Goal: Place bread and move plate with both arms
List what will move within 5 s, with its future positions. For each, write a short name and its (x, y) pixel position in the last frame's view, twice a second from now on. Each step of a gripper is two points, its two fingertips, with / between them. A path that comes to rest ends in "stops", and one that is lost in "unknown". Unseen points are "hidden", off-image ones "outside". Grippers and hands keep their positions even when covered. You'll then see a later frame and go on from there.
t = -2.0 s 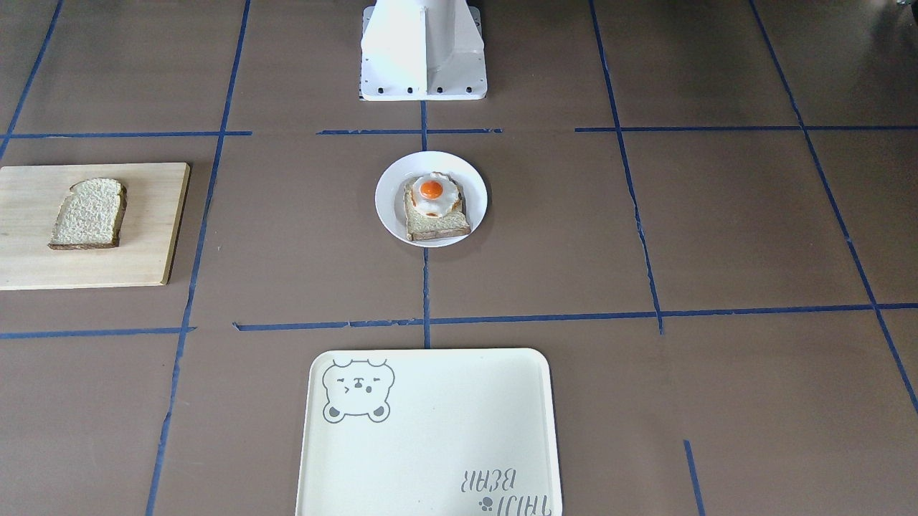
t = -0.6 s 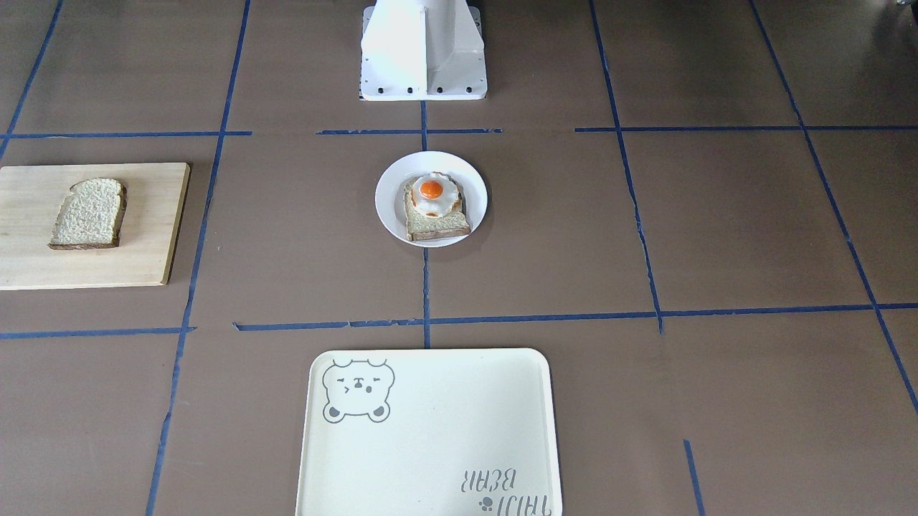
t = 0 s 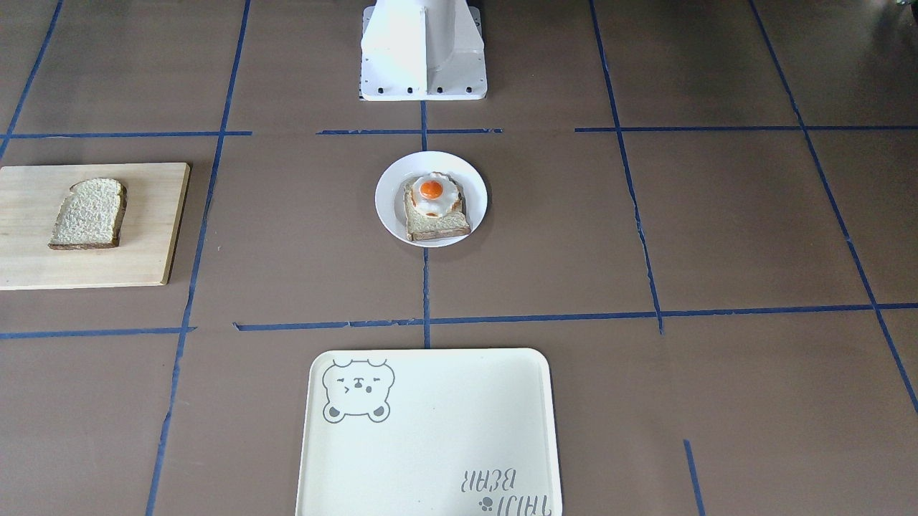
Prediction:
plain bread slice: (89, 214) (89, 214) (89, 214) (89, 214) (88, 214) (88, 214) (98, 209) (115, 204) (178, 198) (272, 195) (381, 193)
robot's right gripper: outside (11, 188)/outside (62, 202)/(20, 210) (74, 208)/(42, 213) (74, 217)/(48, 221) (69, 220)/(51, 223) (64, 221)/(60, 221) (78, 204)/(76, 205) (120, 193)/(119, 193) (276, 188)/(275, 188) (375, 189)/(374, 190)

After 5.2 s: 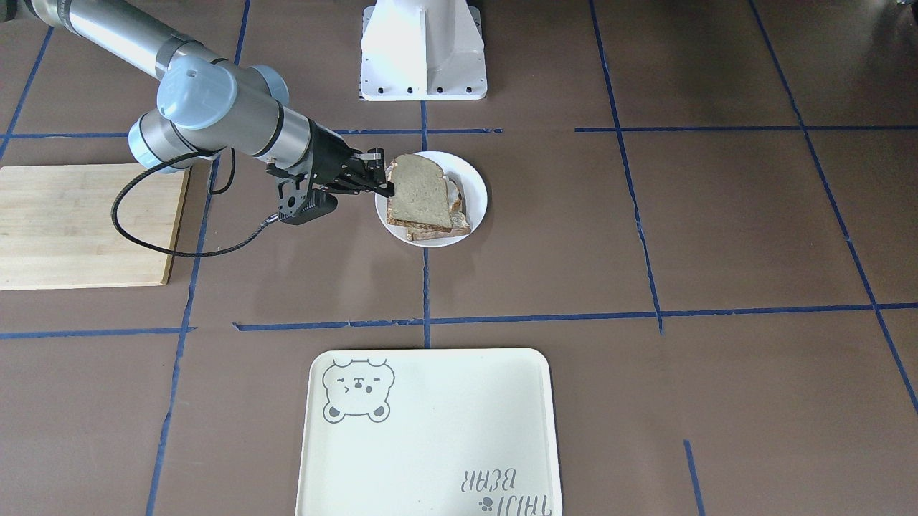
plain bread slice: (419, 192) (438, 187) (439, 189) (438, 191) stops
robot's left gripper: outside outside outside outside outside outside outside (828, 153)/(780, 150) (705, 155)/(664, 154) (621, 184)/(585, 184) (551, 197)/(528, 193)
robot's right gripper: (392, 191)/(391, 191) (415, 185)/(414, 185) (413, 188)/(412, 188) (412, 191)/(411, 192) (410, 193)/(410, 194) (412, 193)/(403, 197) (404, 202)/(368, 214) (322, 223)/(281, 230) (248, 248)/(206, 253) (180, 234)/(128, 242) (146, 218)/(91, 226)

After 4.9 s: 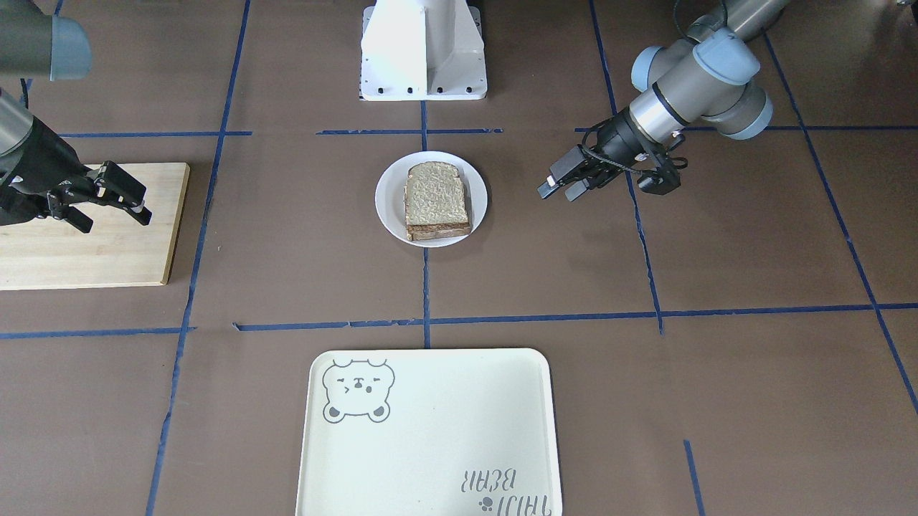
plain bread slice: (436, 196) (436, 196) (436, 196) (436, 196) (436, 196) (435, 198) (434, 199) (433, 205) (434, 249) (434, 293) (434, 336)
round white plate: (430, 199) (430, 199) (430, 199) (430, 199) (430, 199) (429, 200) (428, 200) (427, 205) (426, 247) (425, 289) (425, 331)
bread slice with brown crust: (436, 209) (436, 209) (436, 209) (436, 209) (436, 209) (436, 211) (435, 212) (435, 218) (435, 260) (436, 303) (436, 345)
robot's left gripper: (566, 197)/(541, 194) (515, 187)/(497, 181) (495, 189)/(480, 185) (490, 193)/(478, 190) (484, 195)/(474, 192) (476, 195)/(467, 193) (472, 196)/(465, 194) (467, 194)/(464, 193) (452, 187)/(451, 187) (458, 220)/(457, 220) (462, 309)/(461, 309)
robot's right gripper: (148, 221)/(94, 228) (143, 214)/(88, 222) (143, 213)/(89, 221) (144, 212)/(89, 220) (144, 211)/(90, 219) (143, 208)/(89, 216) (143, 208)/(88, 216) (143, 208)/(88, 216) (141, 203)/(86, 212) (135, 192)/(81, 201) (131, 185)/(77, 194)

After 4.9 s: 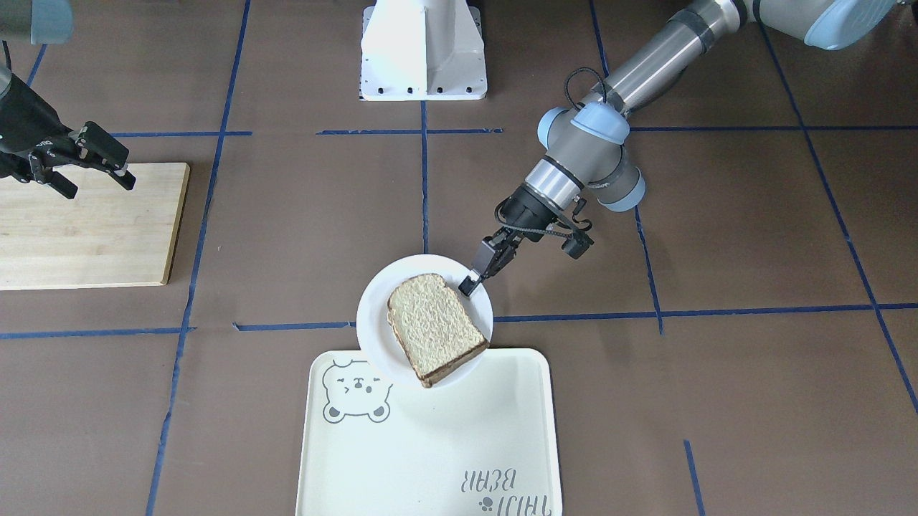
plain bread slice: (435, 327) (434, 369) (433, 410) (433, 422) stops
round white plate: (425, 321) (425, 362) (426, 403) (426, 415) stops
bread slice with brown crust: (436, 335) (436, 376) (436, 417) (436, 428) stops
robot's left gripper: (464, 290)/(463, 290) (453, 357)/(452, 358) (456, 376)/(455, 377) (460, 366)/(452, 374) (486, 314)/(477, 321) (530, 270)/(509, 273) (697, 250)/(665, 251) (899, 222)/(855, 215) outside outside outside
robot's right gripper: (132, 186)/(78, 194) (130, 185)/(76, 193) (129, 185)/(75, 193) (130, 186)/(76, 193) (127, 186)/(73, 193) (88, 190)/(32, 195) (8, 193)/outside outside outside stops

